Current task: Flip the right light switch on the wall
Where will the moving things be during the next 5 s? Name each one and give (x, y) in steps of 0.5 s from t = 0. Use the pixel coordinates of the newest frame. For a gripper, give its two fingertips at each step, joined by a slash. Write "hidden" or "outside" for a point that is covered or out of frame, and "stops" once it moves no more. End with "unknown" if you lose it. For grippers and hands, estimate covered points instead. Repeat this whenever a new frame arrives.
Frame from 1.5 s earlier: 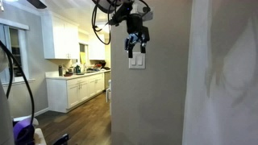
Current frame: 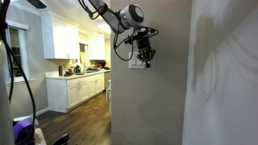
black robot gripper: (148, 67)/(149, 67) (146, 67)/(148, 67) (143, 69)/(145, 69) (140, 71)/(141, 71) (140, 69)/(141, 69) (139, 67)/(141, 67) (138, 65)/(139, 65) (139, 64)/(140, 64) (141, 64)/(142, 64) (143, 66)/(145, 66) (145, 68)/(146, 67)

